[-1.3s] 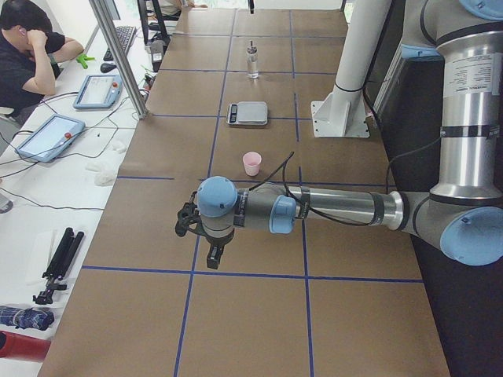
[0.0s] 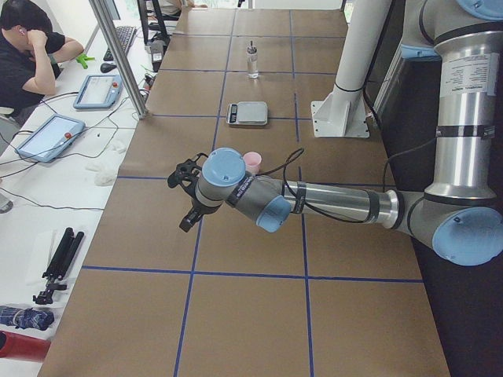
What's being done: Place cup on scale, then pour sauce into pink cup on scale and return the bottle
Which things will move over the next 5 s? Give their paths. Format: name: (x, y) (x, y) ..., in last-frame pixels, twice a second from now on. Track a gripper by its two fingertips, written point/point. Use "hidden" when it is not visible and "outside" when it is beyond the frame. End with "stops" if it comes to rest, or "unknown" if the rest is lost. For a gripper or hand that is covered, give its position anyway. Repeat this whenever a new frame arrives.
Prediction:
pink cup: (251, 163) (251, 163) (251, 163) (251, 163) (251, 163) (253, 162) (255, 160) (256, 143) (254, 115) (251, 107) (249, 102)
robot's left gripper: (189, 227)/(208, 205) (174, 209)/(194, 189) (195, 181)/(211, 161) (228, 161)/(234, 142) (247, 167)/(248, 153) (255, 174)/(256, 162) (257, 170)/(258, 167) (254, 148)/(254, 147) (254, 112)/(254, 112) (250, 105)/(250, 104) (248, 103)/(249, 103)

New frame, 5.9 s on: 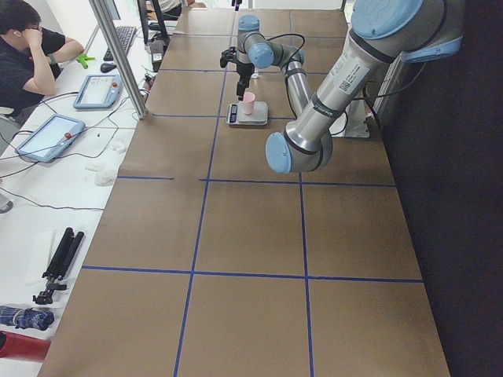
robot's left gripper: (241, 101)/(246, 89) (207, 129)/(221, 118) (175, 215)/(194, 196) (174, 259)/(194, 235) (175, 262)/(194, 238) stops
robot's right gripper: (240, 13)/(237, 8) (242, 12)/(239, 8) (249, 21)/(248, 19) (259, 38)/(259, 35) (268, 56)/(267, 49) (264, 66)/(264, 59) (260, 70)/(260, 62) (258, 69)/(257, 61) (256, 68)/(256, 59) stops

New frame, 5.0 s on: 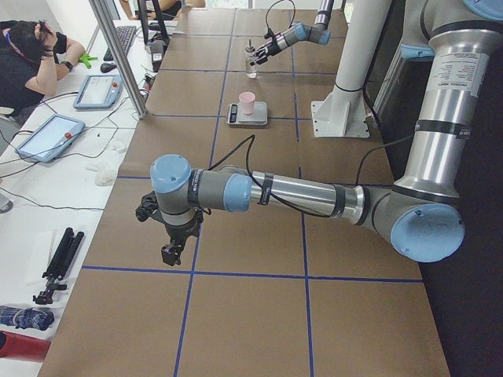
clear glass sauce bottle: (251, 61) (249, 58) (248, 56) (245, 58) (243, 60) stops
robot's left gripper: (178, 262)/(195, 237) (180, 264)/(197, 239) (208, 279)/(217, 251) (217, 278)/(225, 250) stops
robot's right gripper: (253, 66)/(253, 60) (251, 62)/(251, 56) (251, 62)/(250, 55) (250, 63)/(248, 54) (247, 67)/(244, 57) (243, 69)/(241, 57) (241, 66)/(239, 53) (241, 64)/(239, 52) (242, 67)/(241, 56) stops

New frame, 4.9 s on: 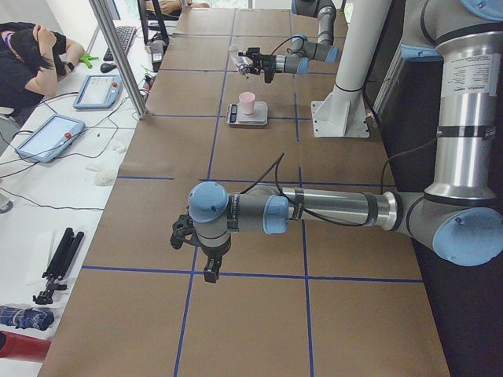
clear glass sauce bottle: (240, 61) (240, 61) (240, 61) (240, 61) (240, 60) (240, 59) (240, 57) (241, 55) stops

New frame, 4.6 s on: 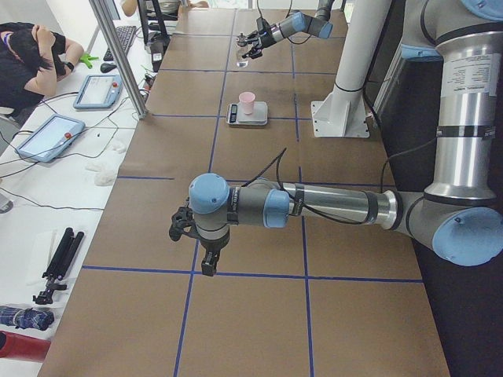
clear glass sauce bottle: (242, 51) (244, 54) (245, 58) (247, 61) stops
robot's right gripper: (245, 58)/(244, 49) (247, 59)/(248, 52) (249, 63)/(249, 56) (249, 65)/(250, 59) (249, 66)/(250, 60) (249, 67)/(250, 60) (250, 68)/(251, 58) (252, 70)/(253, 61) (260, 73)/(259, 64) (266, 64)/(264, 55) (259, 54)/(256, 43)

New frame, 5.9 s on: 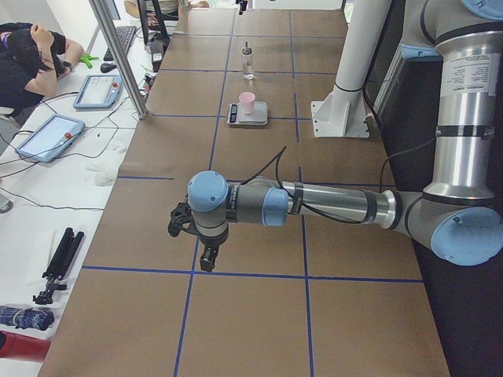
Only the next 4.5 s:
robot's right gripper: (244, 17)/(241, 7) (251, 11)/(249, 2) (256, 12)/(255, 5) (256, 12)/(255, 5) (256, 9)/(255, 3) stops

